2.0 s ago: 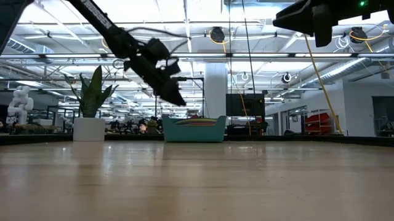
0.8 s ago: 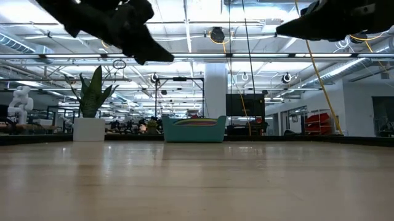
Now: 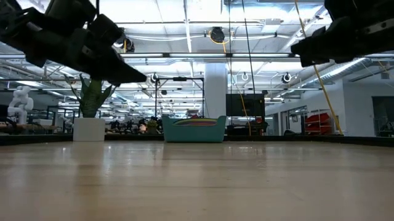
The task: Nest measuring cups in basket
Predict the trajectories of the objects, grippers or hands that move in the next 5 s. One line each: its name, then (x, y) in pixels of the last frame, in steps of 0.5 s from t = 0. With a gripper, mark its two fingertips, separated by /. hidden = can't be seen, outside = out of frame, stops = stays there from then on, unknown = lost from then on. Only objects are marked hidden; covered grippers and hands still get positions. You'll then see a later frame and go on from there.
robot's left gripper: (148, 78)/(147, 78) (139, 67)/(139, 66) (139, 66)/(139, 65) (139, 66)/(139, 65) (140, 63)/(140, 63) (141, 58)/(141, 58) (142, 53)/(142, 53) (141, 42)/(141, 41) (127, 54)/(127, 54) (115, 61)/(115, 61) (108, 58)/(108, 57)
robot's right gripper: (293, 45)/(293, 45) (310, 38)/(310, 38) (309, 31)/(309, 31) (315, 39)/(315, 39) (329, 30)/(329, 30) (320, 48)/(320, 48) (315, 57)/(315, 57) (311, 57)/(311, 57) stops

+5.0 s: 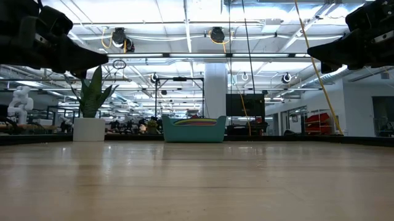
robot's left gripper: (108, 58)/(108, 57) (103, 55)/(102, 55) (95, 46)/(94, 46) (92, 51)/(92, 51) stops

